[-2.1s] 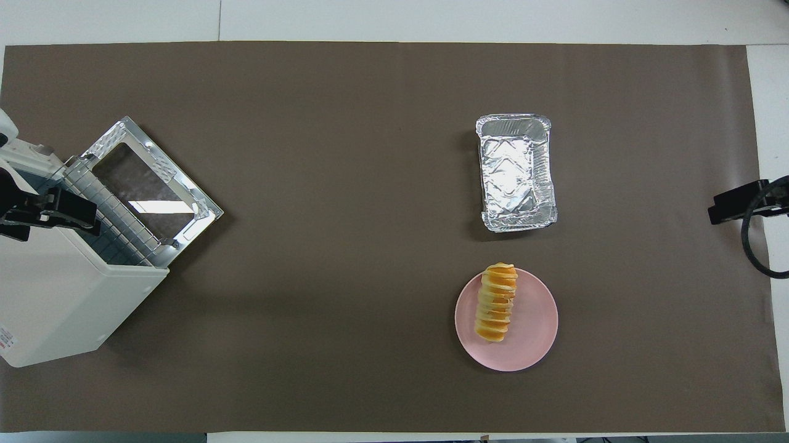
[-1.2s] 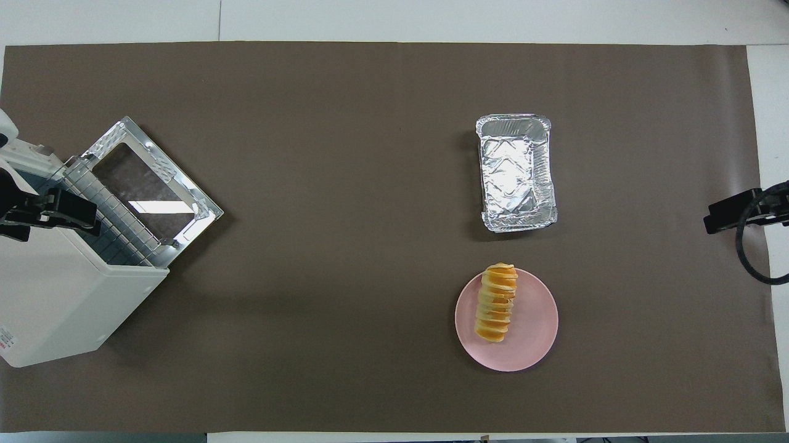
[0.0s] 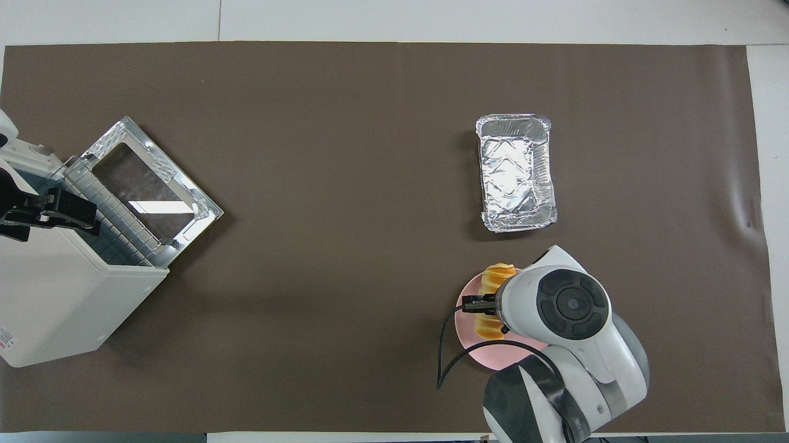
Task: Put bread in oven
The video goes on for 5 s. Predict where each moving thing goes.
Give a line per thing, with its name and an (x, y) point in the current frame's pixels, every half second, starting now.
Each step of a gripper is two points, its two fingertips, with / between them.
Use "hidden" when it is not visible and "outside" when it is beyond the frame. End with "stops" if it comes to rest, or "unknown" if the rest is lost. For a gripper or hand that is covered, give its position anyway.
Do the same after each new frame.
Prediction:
ridged golden bread roll: (497, 303) (497, 303) (497, 303) (497, 303) (498, 288) (522, 230) (553, 182) (535, 168) (522, 170) (514, 174) (514, 174)
robot's left gripper: (92, 228)/(24, 233) (92, 228)/(24, 233) (92, 228)/(24, 233) (92, 228)/(24, 233) (92, 228)/(24, 233) (92, 228)/(24, 233) (92, 228)/(24, 233) (91, 227)/(24, 232) (89, 206)/(21, 212) (88, 195)/(20, 200) (87, 195)/(19, 201)
robot's right gripper: (527, 305)/(479, 305) (525, 289)/(480, 290) (525, 289)/(480, 291) (511, 294)/(487, 295) (498, 280)/(493, 280) (530, 215)/(524, 216) (555, 176)/(550, 177) (535, 158)/(530, 159) (522, 164)/(517, 165) (527, 162)/(498, 168) (560, 151)/(517, 157)

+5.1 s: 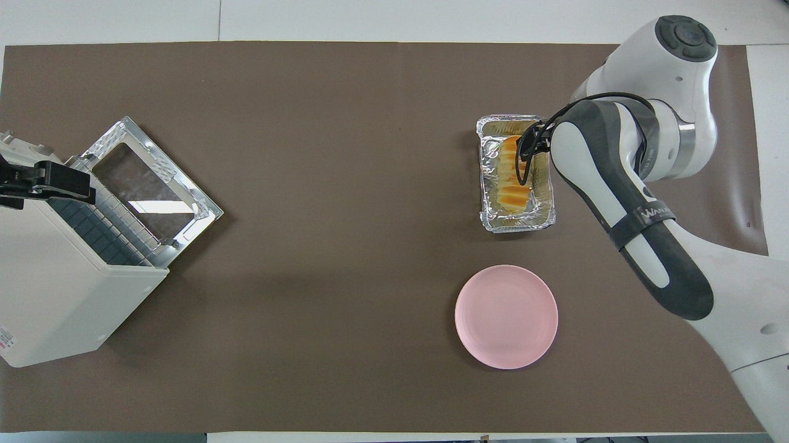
ridged golden bread roll: (514, 174) (514, 174) (514, 174) (515, 174) (513, 167) (441, 166) (348, 185) (322, 201) (321, 207) stops
aluminium foil tray: (517, 172) (517, 172) (517, 172) (516, 174) (510, 169) (433, 166) (338, 185) (313, 201) (313, 207) stops
robot's left gripper: (87, 195)/(19, 201) (92, 196)/(24, 201) (92, 196)/(24, 201) (111, 195)/(47, 200) (172, 173)/(110, 174) (189, 153)/(128, 157) (188, 156)/(128, 159) (187, 155)/(126, 159) (188, 155)/(127, 159) (189, 155)/(128, 159) (203, 148)/(144, 153)
robot's right gripper: (569, 151)/(526, 156) (569, 167)/(528, 174) (556, 171)/(537, 174) (543, 172)/(543, 173) (538, 156)/(537, 156) (454, 155)/(453, 154) (379, 182)/(378, 182) (344, 202)/(343, 202) (348, 211)/(347, 211) (362, 211)/(334, 209) (436, 154)/(384, 142)

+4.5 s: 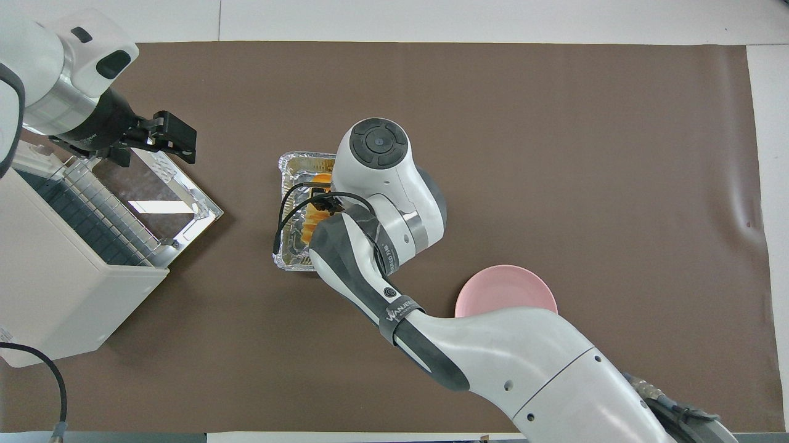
ridged golden bread roll: (323, 212) (323, 212) (323, 212) (323, 212) (323, 212) (323, 212) (325, 214) (284, 195) (206, 164) (144, 180) (116, 192)
aluminium foil tray: (316, 210) (316, 210) (316, 210) (316, 210) (316, 210) (316, 210) (316, 214) (274, 198) (195, 170) (132, 187) (101, 199)
robot's left gripper: (189, 155)/(128, 159) (208, 147)/(148, 152) (302, 166)/(250, 171) (359, 193)/(314, 196) (371, 201)/(327, 206) (368, 209)/(336, 214) (349, 210)/(348, 210) (318, 189)/(317, 190) (215, 136)/(214, 136) (160, 157)/(159, 157) (133, 165)/(132, 165)
robot's right gripper: (364, 210)/(333, 207) (447, 148)/(394, 136) (648, 115)/(590, 113) (760, 161)/(693, 169) (774, 215)/(706, 221) (780, 210)/(712, 215) (781, 205)/(713, 210) stops

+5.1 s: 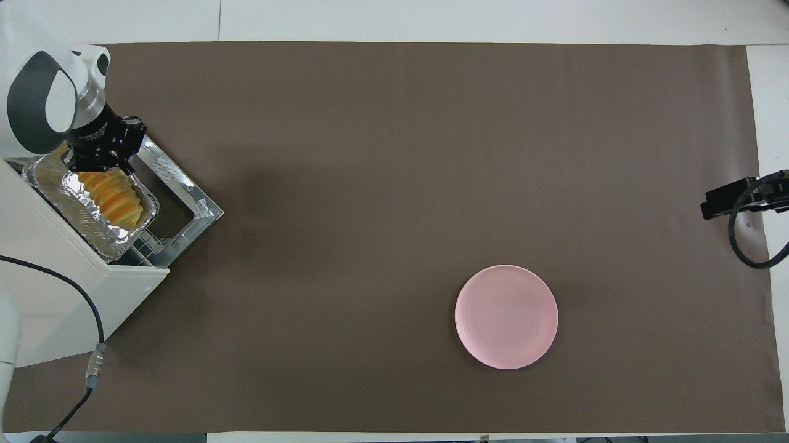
ridged golden bread roll: (110, 194) (94, 207) (92, 216) stops
aluminium foil tray: (94, 201) (83, 205) stops
robot's left gripper: (125, 170)/(124, 170) (113, 185)/(112, 185) (113, 192)/(112, 192) (104, 195)/(103, 196) (118, 185)/(88, 202) (121, 157)/(71, 182) (95, 138)/(34, 161) (75, 184)/(8, 192) (77, 221)/(14, 224) (79, 229)/(17, 232) (77, 227)/(14, 231)

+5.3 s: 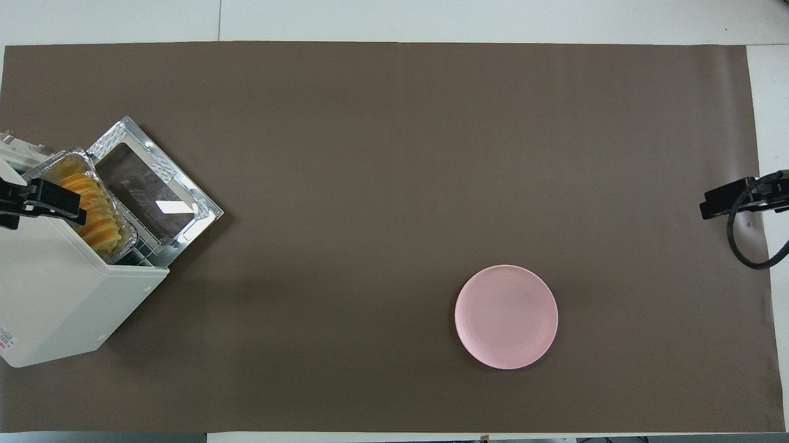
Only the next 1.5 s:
robot's left gripper: (78, 218)/(14, 223) (88, 209)/(22, 210) (80, 203)/(14, 205) (77, 189)/(11, 192)

